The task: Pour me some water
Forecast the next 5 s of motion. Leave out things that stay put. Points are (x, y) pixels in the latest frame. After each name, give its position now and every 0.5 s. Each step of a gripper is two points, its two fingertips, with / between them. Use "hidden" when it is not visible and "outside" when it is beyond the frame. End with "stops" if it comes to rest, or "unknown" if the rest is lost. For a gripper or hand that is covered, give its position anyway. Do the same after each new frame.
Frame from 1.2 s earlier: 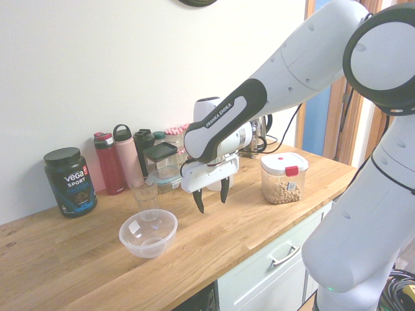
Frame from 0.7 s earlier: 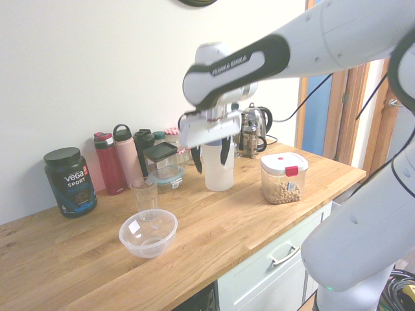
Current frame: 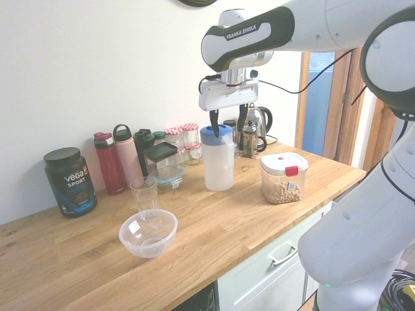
translucent pitcher with blue lid: (218, 158) (218, 158) (218, 158) (218, 158) (216, 158) (213, 151) (201, 141) (184, 142) (177, 155) (181, 169) (181, 173)
robot gripper: (217, 137)/(240, 132) (219, 146)/(239, 140) (222, 154)/(237, 148) (225, 153)/(234, 148) (224, 152)/(230, 148) (223, 145)/(229, 142) (215, 133)/(220, 130) (203, 130)/(206, 127) (195, 139)/(197, 135) (194, 150)/(196, 146) (190, 153)/(192, 149)

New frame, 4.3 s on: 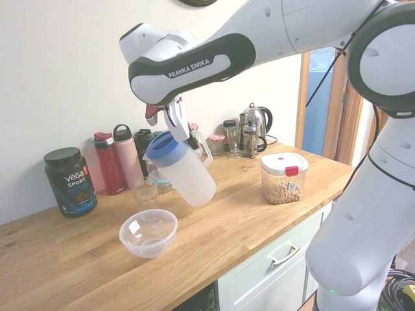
translucent pitcher with blue lid: (181, 168) (181, 172) (182, 176) (182, 173) (183, 170) (184, 165) (189, 157) (195, 150) (202, 147) (214, 158) (217, 160)
robot gripper: (195, 149)/(197, 145) (191, 152)/(193, 148) (187, 155)/(189, 152) (186, 153)/(188, 149) (185, 150)/(187, 146) (185, 145)/(186, 141) (195, 140)/(197, 137) (208, 137)/(210, 134) (220, 137)/(223, 135) (231, 148)/(234, 144) (233, 149)/(236, 146)

